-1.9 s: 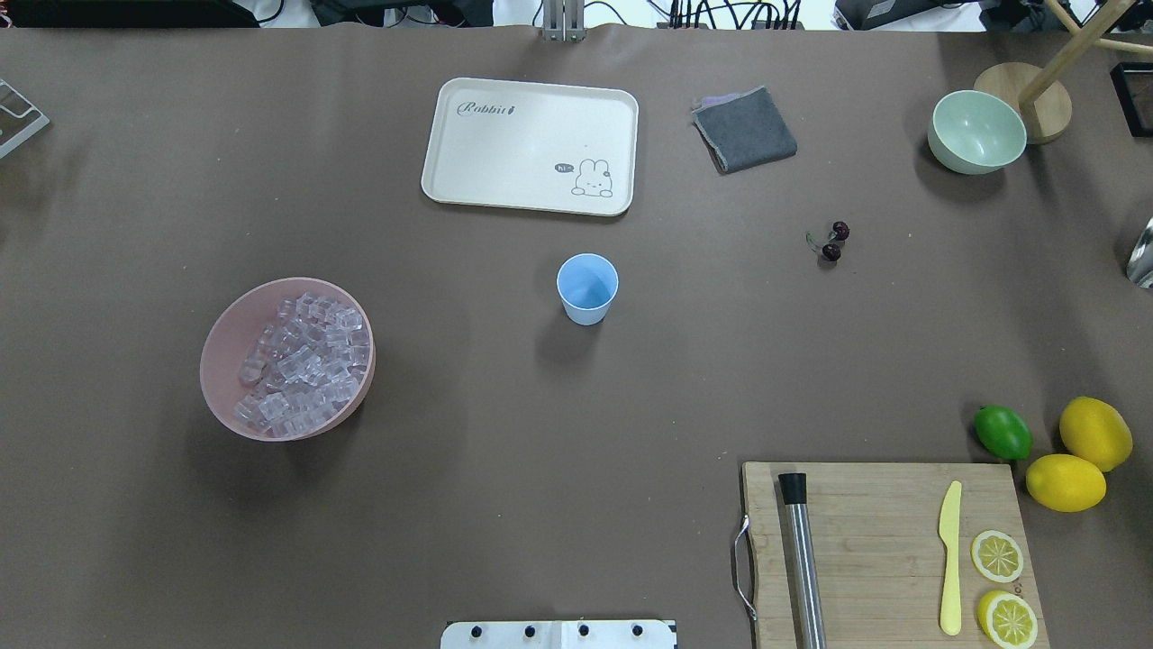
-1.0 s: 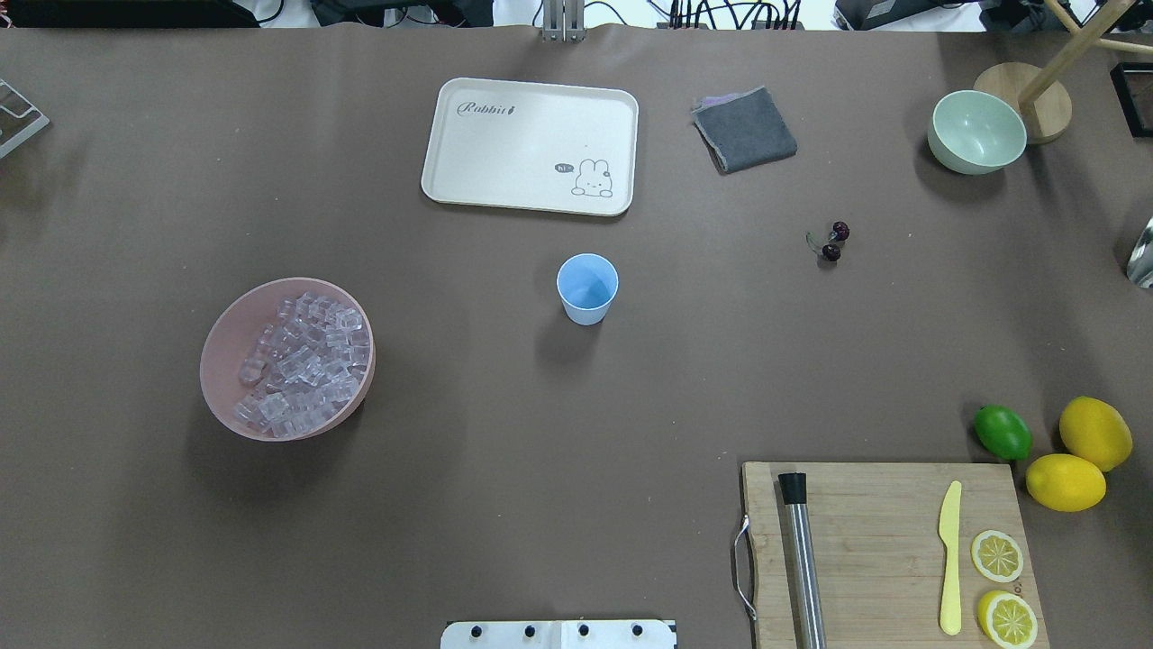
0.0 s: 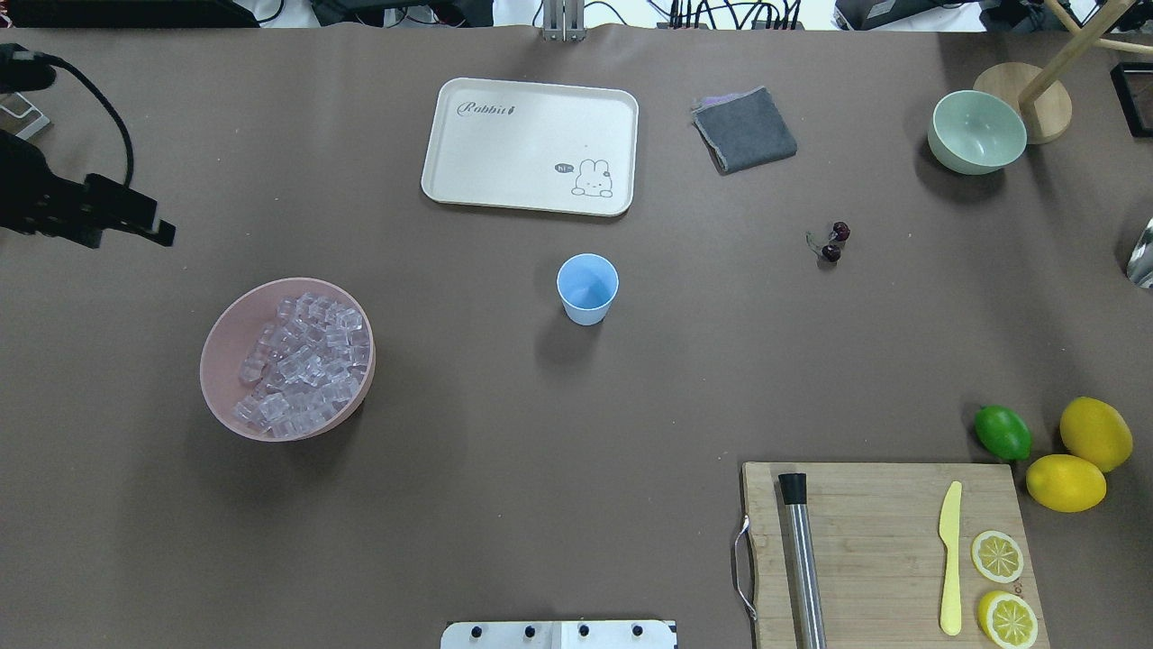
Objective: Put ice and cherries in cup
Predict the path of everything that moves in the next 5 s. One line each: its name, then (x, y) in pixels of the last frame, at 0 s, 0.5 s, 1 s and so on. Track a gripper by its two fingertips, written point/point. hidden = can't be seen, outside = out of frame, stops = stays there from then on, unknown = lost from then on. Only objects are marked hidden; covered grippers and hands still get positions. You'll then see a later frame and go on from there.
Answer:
robot's left gripper: (96, 236)/(165, 235) (216, 308)/(287, 303) (242, 341)/(313, 336) (253, 363)/(324, 360) (256, 366)/(326, 363) (266, 366)/(330, 364) (264, 367)/(329, 363) (256, 355)/(322, 350) (262, 356)/(327, 351) (268, 358)/(321, 354) (267, 360)/(319, 356)

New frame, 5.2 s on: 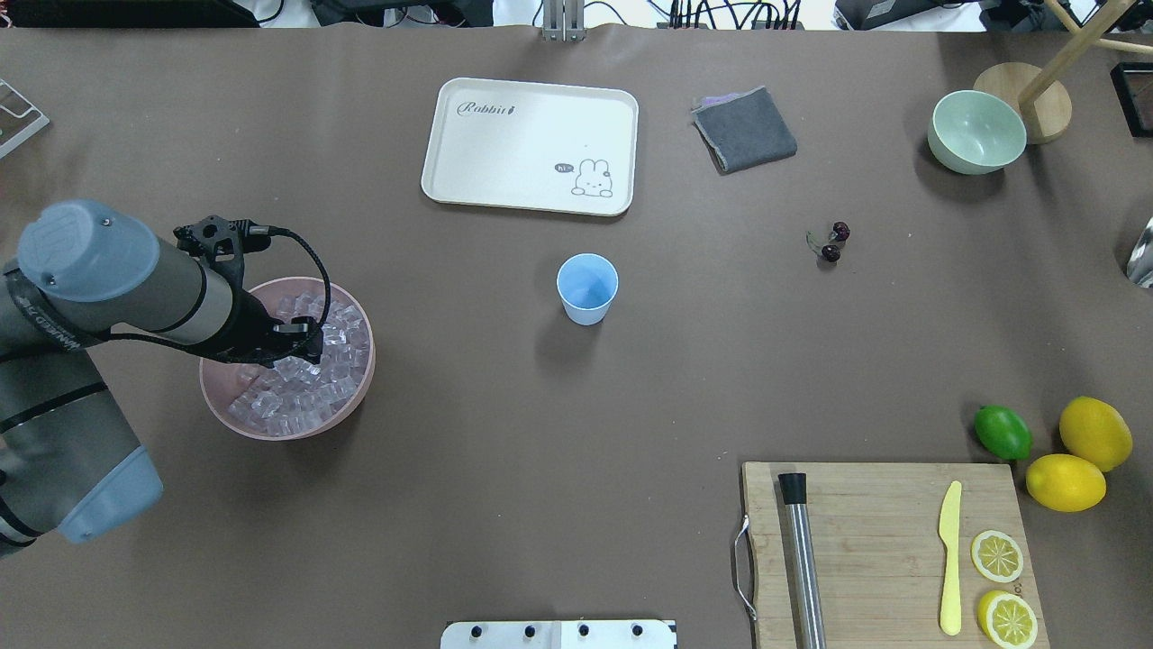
clear ice cube: (294, 366) (292, 366) (282, 343) (324, 293) (415, 231) (488, 218) (552, 236) (570, 258) (573, 272) (577, 274) (583, 288)
robot's left gripper: (271, 360)/(318, 356) (278, 358)/(310, 355) (269, 342)/(301, 339) (309, 267)/(342, 265) (428, 204)/(462, 201) (518, 196)/(550, 191) (553, 228)/(585, 223) (554, 253)/(586, 248) (559, 264)/(591, 259) stops

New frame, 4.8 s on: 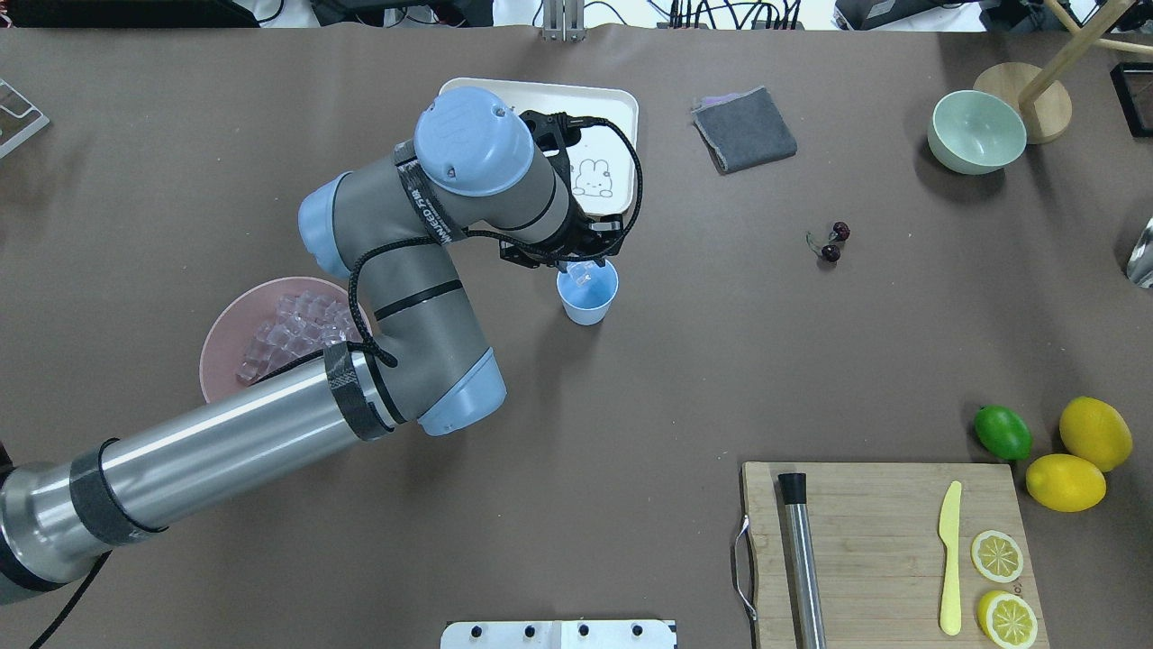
clear ice cube: (580, 274) (585, 301) stops
robot's left gripper: (566, 264)/(598, 259) (550, 259)/(613, 251) (418, 252)/(485, 238) (292, 296)/(359, 284) (272, 324)/(332, 322) (280, 354)/(337, 355) (273, 363)/(325, 365) (264, 367)/(315, 371) (274, 370)/(315, 374) (291, 373)/(309, 375) (298, 371)/(314, 373)

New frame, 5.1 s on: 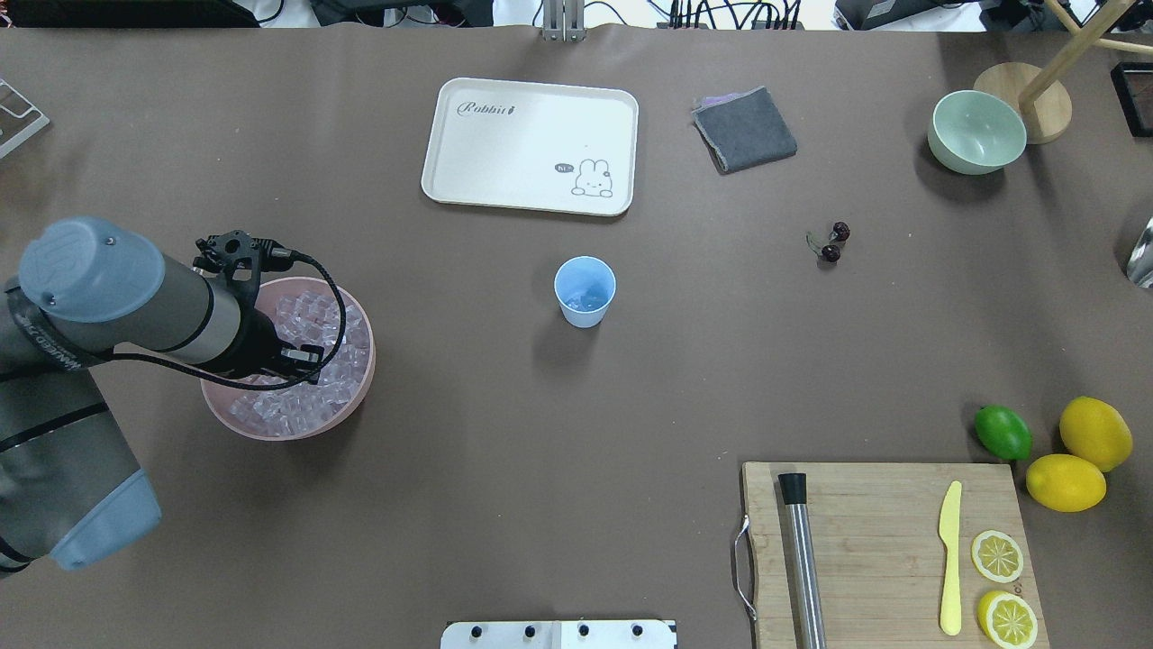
clear ice cube: hidden (322, 310) (473, 266) (582, 288) (598, 286) (591, 287) (580, 290) stops
robot's left gripper: (297, 367)/(313, 369) (316, 303)/(333, 304) (468, 262)/(486, 263) (556, 280)/(574, 281) (581, 275)/(598, 276) (577, 265)/(594, 266) (571, 257)/(593, 258) (542, 222)/(613, 223) (452, 202)/(522, 200) (281, 199)/(351, 201) (227, 198)/(297, 204)
robot's right gripper: outside outside outside outside outside outside outside (1149, 204)/outside (971, 197)/(1032, 192) (863, 234)/(925, 227) (807, 258)/(863, 248)

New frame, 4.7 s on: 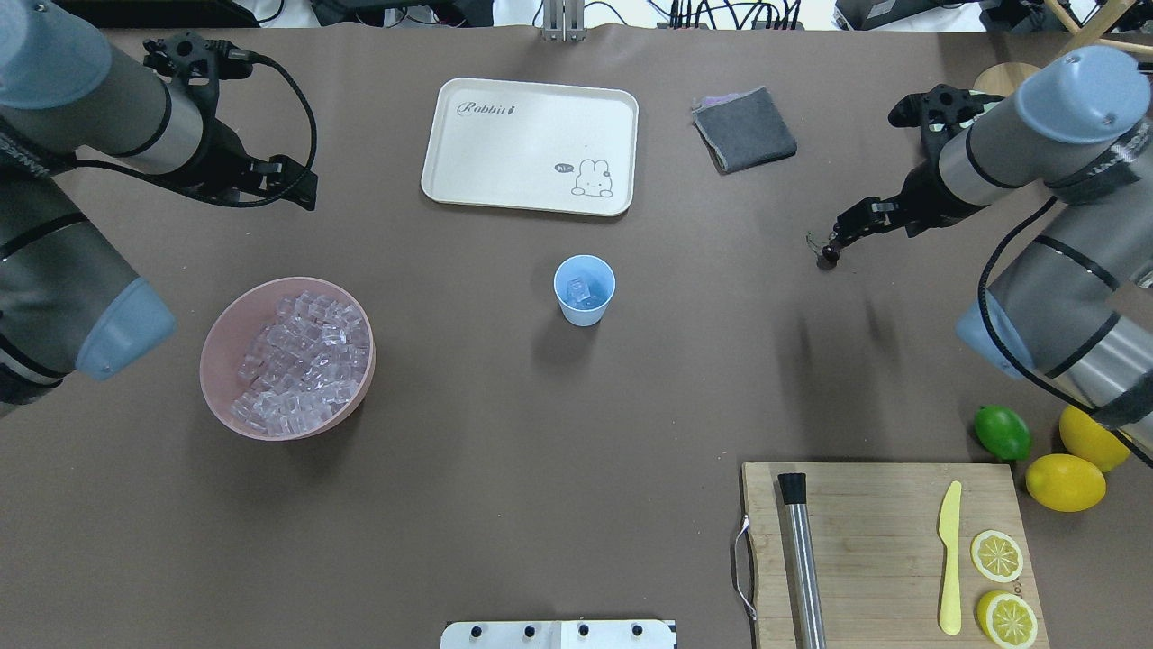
robot's right gripper: (842, 241)/(902, 233) (802, 262)/(854, 252) (799, 265)/(842, 256) (806, 261)/(838, 254) (813, 257)/(833, 252) (805, 218)/(818, 215) (730, 184)/(744, 183) (632, 217)/(647, 217) (572, 265)/(586, 264) (565, 278)/(579, 278) (567, 278)/(591, 277)

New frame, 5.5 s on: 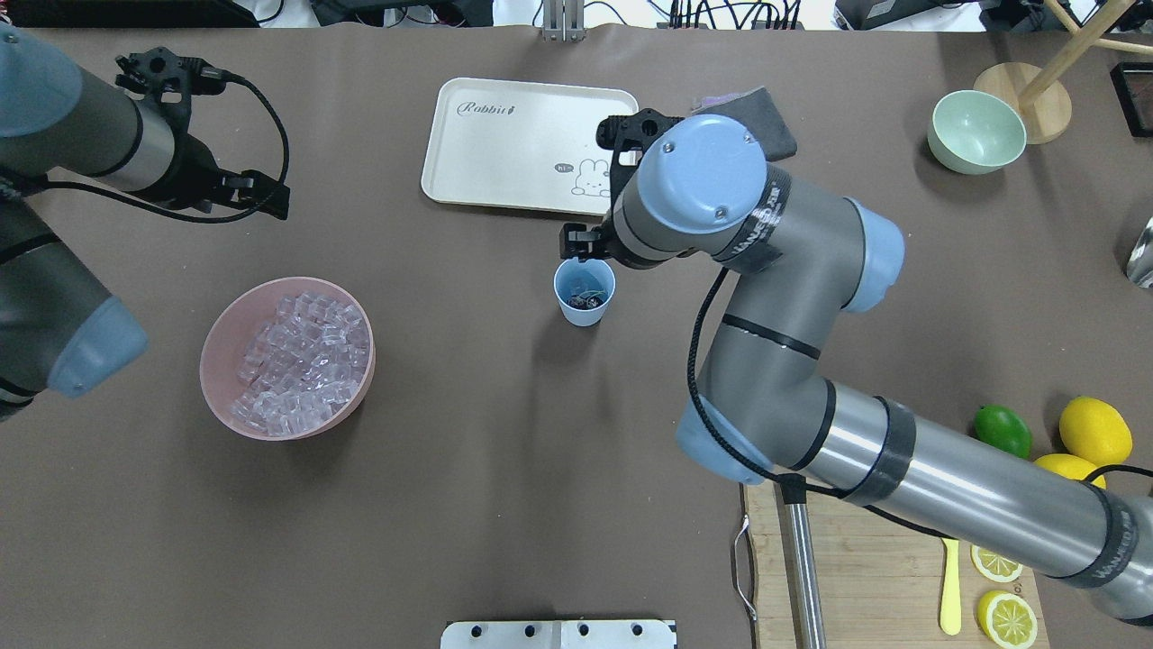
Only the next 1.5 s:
robot's left gripper: (213, 205)/(283, 212) (33, 194)/(107, 207) outside outside
robot's right gripper: (586, 253)/(649, 252) (748, 208)/(808, 201) (997, 179)/(1050, 161) (1133, 192)/outside

